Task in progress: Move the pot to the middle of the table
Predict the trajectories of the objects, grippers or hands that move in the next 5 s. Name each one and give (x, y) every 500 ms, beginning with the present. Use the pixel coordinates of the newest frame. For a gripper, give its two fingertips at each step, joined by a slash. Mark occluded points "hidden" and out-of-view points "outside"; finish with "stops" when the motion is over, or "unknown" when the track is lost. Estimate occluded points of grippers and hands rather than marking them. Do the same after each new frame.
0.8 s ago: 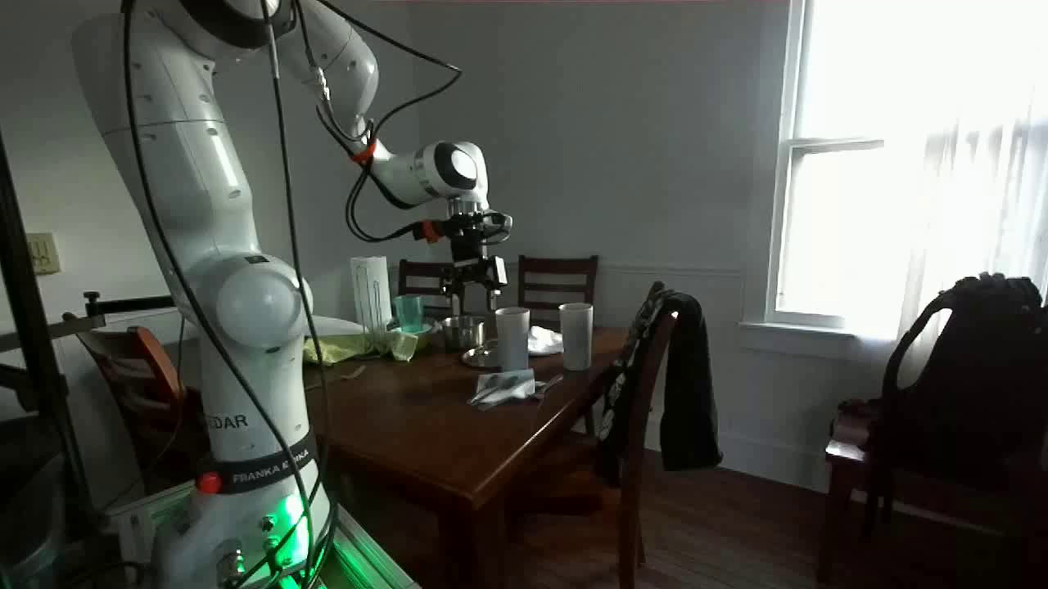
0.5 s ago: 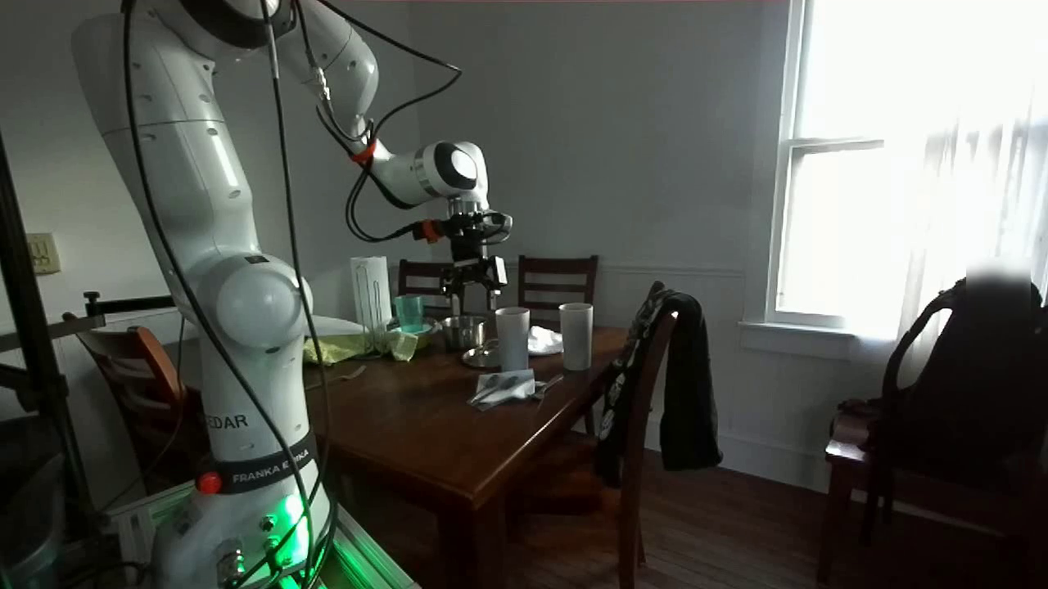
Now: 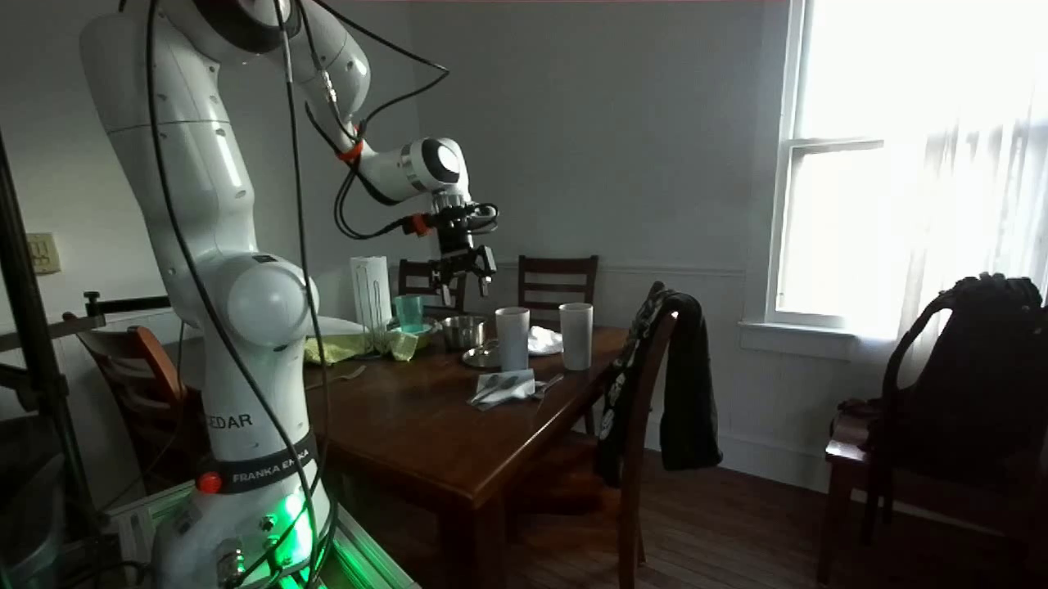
gripper: (484, 296)/(450, 305) (457, 271)/(424, 284) (476, 290)/(446, 301) (477, 292)/(447, 302) (472, 299)/(442, 308) (471, 309)/(442, 316) (475, 317)/(446, 323) (480, 326)/(452, 332) (481, 324)/(453, 329) (478, 329)/(458, 332) (473, 334)/(463, 335)

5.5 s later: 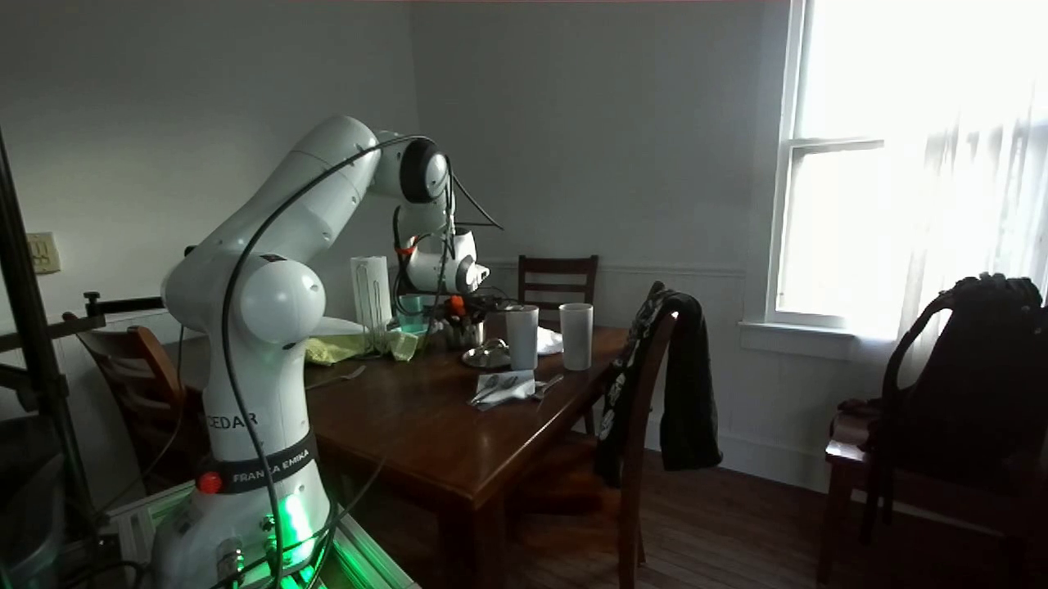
small steel pot: (463, 332) (463, 332) (463, 332) (463, 332) (461, 333) (449, 337) (436, 344) (425, 349) stops
tall white plastic cup: (521, 339) (521, 339) (521, 339) (521, 339) (520, 339) (516, 339) (512, 342) (509, 348) (509, 358) stops
gripper: (472, 332)/(463, 333) (466, 322)/(457, 323) (469, 323)/(460, 325) (472, 333)/(462, 334) (469, 337)/(460, 338) (456, 341)/(446, 342) (443, 350)/(433, 350) (432, 355)/(421, 355) (435, 345)/(413, 346) (442, 321)/(410, 322) (435, 305)/(405, 304)

